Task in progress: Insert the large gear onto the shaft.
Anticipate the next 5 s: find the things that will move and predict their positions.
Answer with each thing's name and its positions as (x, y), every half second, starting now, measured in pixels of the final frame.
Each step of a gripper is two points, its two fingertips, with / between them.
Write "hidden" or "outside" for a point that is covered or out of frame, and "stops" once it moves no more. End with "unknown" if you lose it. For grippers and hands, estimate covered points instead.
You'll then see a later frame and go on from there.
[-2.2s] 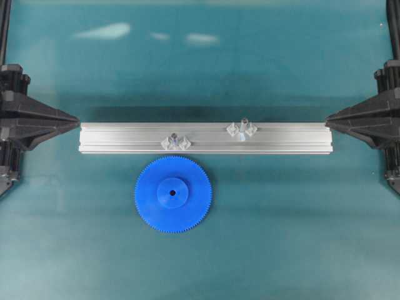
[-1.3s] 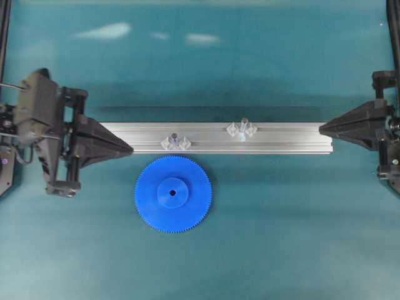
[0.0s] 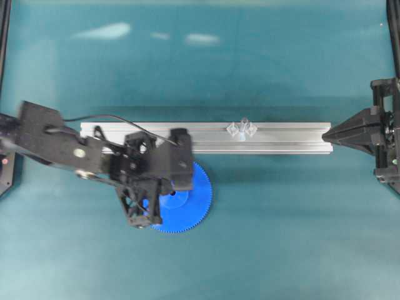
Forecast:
large blue gear: (173, 194) (173, 194) (173, 194) (173, 194) (173, 194) (172, 194) (172, 194) (172, 194) (172, 194) (177, 187) (185, 175)
robot's left gripper: (167, 190)/(167, 192) (170, 193)/(170, 196) (171, 193)/(171, 196) (172, 178)/(171, 212) (175, 175)/(172, 216) (176, 172)/(175, 213) (176, 178)/(173, 218) (172, 178)/(170, 218) (171, 181)/(170, 215) (169, 180)/(168, 214) (174, 175)/(172, 211)

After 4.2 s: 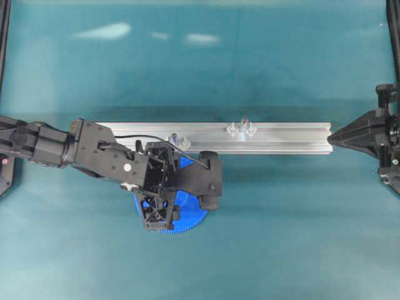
large blue gear: (172, 194) (180, 182) (189, 169) (203, 152) (224, 131) (234, 130) (244, 128) (244, 123) (243, 117) (244, 118) (247, 122)
robot's left gripper: (170, 181)/(169, 214) (168, 180)/(167, 213) (184, 167)/(181, 204) (204, 129)/(199, 167) (228, 108)/(222, 146) (246, 109)/(237, 145) (252, 110)/(244, 145) (255, 106)/(248, 140) (245, 100)/(239, 133) (247, 103)/(240, 137) (253, 106)/(246, 140)

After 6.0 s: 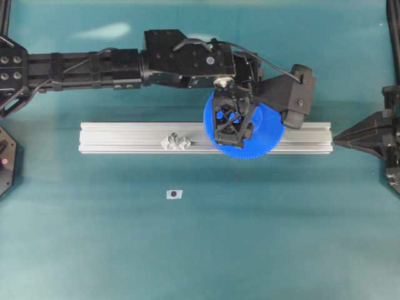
large blue gear: (244, 119) (244, 118) (245, 118) (244, 121) (244, 124) stops
robot's left gripper: (245, 99)/(239, 133) (247, 98)/(241, 131) (248, 97)/(242, 131) (252, 96)/(247, 135) (269, 93)/(263, 134) (264, 96)/(259, 136) (245, 97)/(240, 137) (226, 89)/(226, 132) (206, 91)/(210, 134) (188, 97)/(191, 142) (181, 101)/(183, 146)

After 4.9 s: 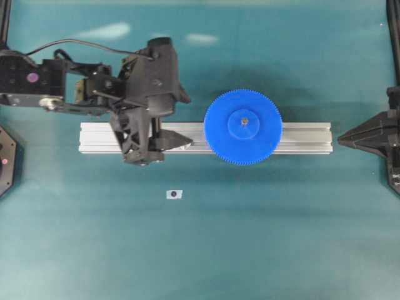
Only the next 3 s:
robot's left gripper: (183, 101)/(185, 146) (173, 106)/(174, 151) (170, 111)/(170, 156) (167, 114)/(165, 160) (166, 119)/(163, 165) stops

